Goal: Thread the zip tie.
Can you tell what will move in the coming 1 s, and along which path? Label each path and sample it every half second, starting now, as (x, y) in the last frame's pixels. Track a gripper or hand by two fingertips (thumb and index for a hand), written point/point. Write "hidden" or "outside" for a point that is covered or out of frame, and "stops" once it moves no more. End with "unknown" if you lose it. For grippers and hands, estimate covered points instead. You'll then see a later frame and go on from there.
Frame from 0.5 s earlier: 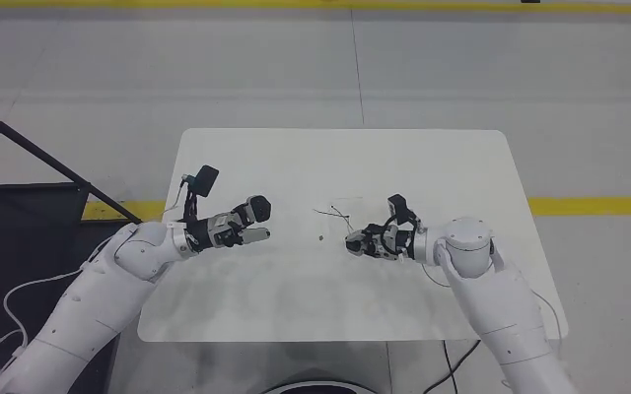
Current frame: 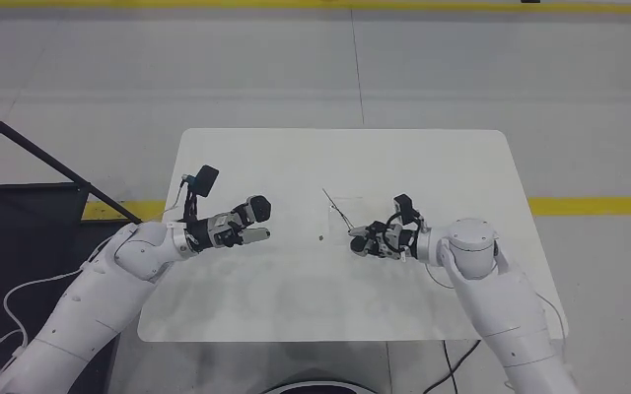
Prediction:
hand on the right: (349, 232)/(358, 239) (370, 212)/(377, 241) (401, 217)/(418, 233)
robot's right gripper: (348, 228)/(352, 242) (368, 207)/(371, 238) (405, 216)/(418, 224)

